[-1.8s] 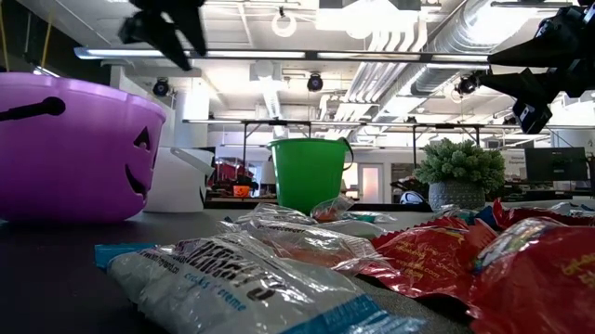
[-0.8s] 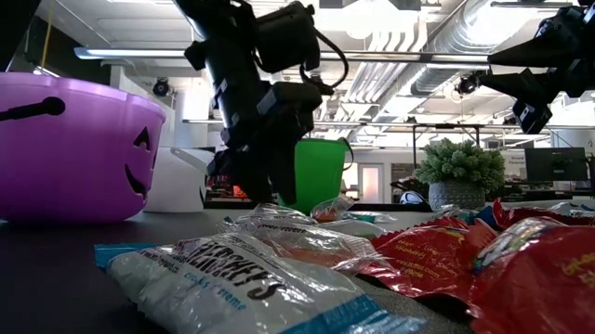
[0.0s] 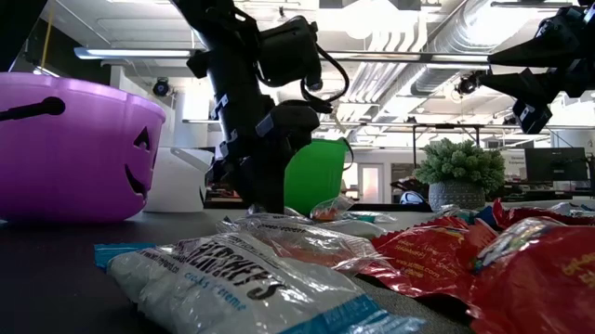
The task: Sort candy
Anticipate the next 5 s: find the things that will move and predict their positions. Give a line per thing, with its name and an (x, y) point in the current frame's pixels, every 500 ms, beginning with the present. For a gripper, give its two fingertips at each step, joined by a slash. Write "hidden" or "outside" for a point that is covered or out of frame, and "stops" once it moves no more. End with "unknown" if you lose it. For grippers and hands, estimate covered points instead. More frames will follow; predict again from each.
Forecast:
red candy in clear wrapper: (274, 214) (255, 175) hidden hidden hidden hidden hidden hidden hidden hidden hidden
green bucket: (309, 175) (309, 175) (309, 175) (309, 175) (309, 175) (309, 175) (309, 175) (311, 174) (314, 173) (318, 175) (322, 176)
left gripper: (274, 218)/(280, 216) (252, 177)/(257, 175) (194, 136)/(202, 132) (137, 94)/(147, 89) (145, 81)/(157, 73) (251, 110)/(265, 98) (333, 139)/(347, 125) (320, 170)/(329, 161) (311, 195)/(316, 189) (318, 188)/(324, 183) (326, 178)/(332, 172)

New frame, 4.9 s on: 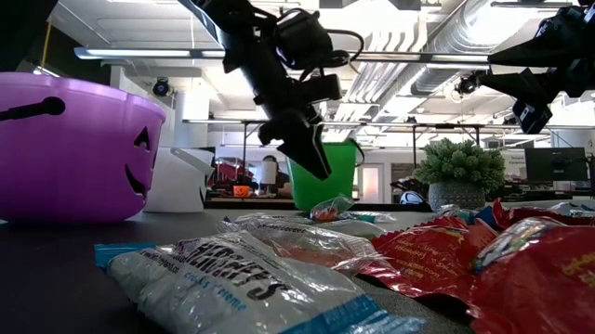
orange candy in clear wrapper: (330, 210) (330, 210) (330, 210) (327, 210) (323, 210) (319, 200) (290, 154) (183, 84) (80, 49) hidden hidden
left gripper: (324, 179)/(330, 173) (334, 174)/(339, 167) (342, 190)/(349, 182) (341, 202)/(347, 195) (337, 211)/(342, 206) (334, 205)/(339, 202) (304, 158)/(308, 155) (196, 94)/(200, 91) (118, 71)/(124, 66) (167, 79)/(178, 68) (278, 125)/(291, 115)

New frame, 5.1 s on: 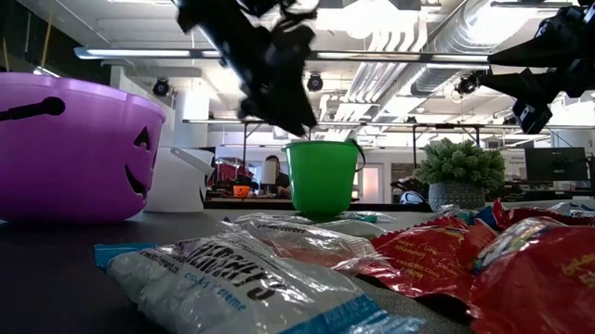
teal candy in clear wrapper: (365, 218) (365, 218) (365, 218) (365, 218) (365, 218) (365, 217) (364, 215) (362, 202) (344, 172) (283, 96) hidden
left gripper: (302, 135)/(315, 125) (338, 179)/(354, 173) (349, 197)/(364, 191) (353, 212)/(366, 207) (353, 214)/(363, 209) (353, 216)/(360, 212) (352, 218)/(357, 214) (351, 209)/(356, 206) (335, 180)/(340, 176) (230, 96)/(234, 92) (63, 82)/(68, 79)

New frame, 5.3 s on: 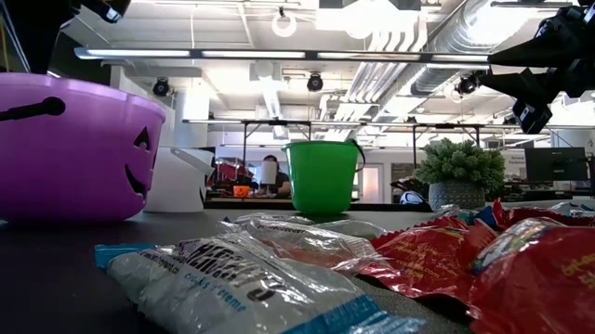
white and blue Hershey's bar: (271, 224) (271, 224) (271, 224) (271, 224) (271, 224) (271, 224) (271, 224) (271, 224) (275, 213) (281, 207) (321, 100)
left gripper: (37, 83)/(43, 81) (25, 78)/(34, 76) outside outside (67, 94)/(74, 89) (181, 117)/(189, 113) (255, 171)/(264, 167) (268, 217)/(275, 214) (273, 223)/(279, 219) (277, 219)/(282, 214) (318, 109)/(322, 104)

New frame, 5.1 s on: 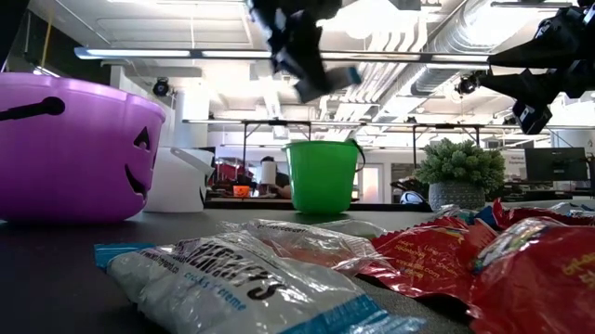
white and blue Hershey's bar: (327, 83) (331, 78) (325, 110) hidden hidden hidden hidden hidden hidden hidden hidden
left gripper: (324, 92)/(328, 87) (331, 86)/(335, 83) (325, 122)/(331, 117) (319, 122)/(326, 113) (276, 100)/(282, 85) (191, 61)/(200, 44) outside outside outside outside outside

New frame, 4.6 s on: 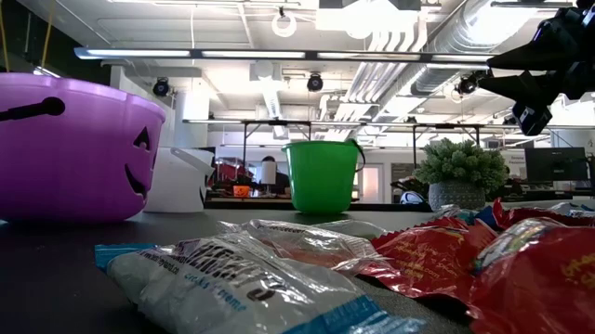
red candy packet: hidden hidden hidden hidden hidden hidden (210, 53) (204, 87) (192, 123) hidden hidden
left gripper: outside outside outside outside outside outside (198, 60)/(202, 58) (193, 91)/(197, 89) (182, 125)/(186, 124) (175, 139)/(182, 139) (180, 128)/(190, 126)

